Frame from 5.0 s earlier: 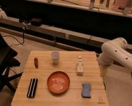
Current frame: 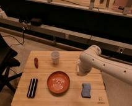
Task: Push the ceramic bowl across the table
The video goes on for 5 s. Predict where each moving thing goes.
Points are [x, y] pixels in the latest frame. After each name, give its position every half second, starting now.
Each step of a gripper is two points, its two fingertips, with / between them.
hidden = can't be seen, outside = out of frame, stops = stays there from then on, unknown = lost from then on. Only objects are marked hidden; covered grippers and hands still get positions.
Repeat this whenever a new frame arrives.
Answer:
robot's right gripper: [82, 76]/[80, 73] [79, 76]/[79, 74] [78, 77]/[78, 75] [77, 78]/[76, 76] [76, 78]/[75, 77] [75, 79]/[74, 77] [73, 79]/[73, 78] [72, 80]/[72, 78] [72, 80]/[71, 79] stops

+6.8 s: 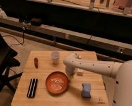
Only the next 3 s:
red ceramic bowl: [57, 83] [57, 83] [55, 84] [52, 85] [49, 87] [46, 89] [44, 91]
robot's right gripper: [70, 80]/[69, 78] [69, 80]/[69, 78] [67, 80]/[66, 78] [65, 80]/[64, 79] [62, 82]/[62, 81] [60, 85]/[59, 84] [58, 87]/[57, 86]

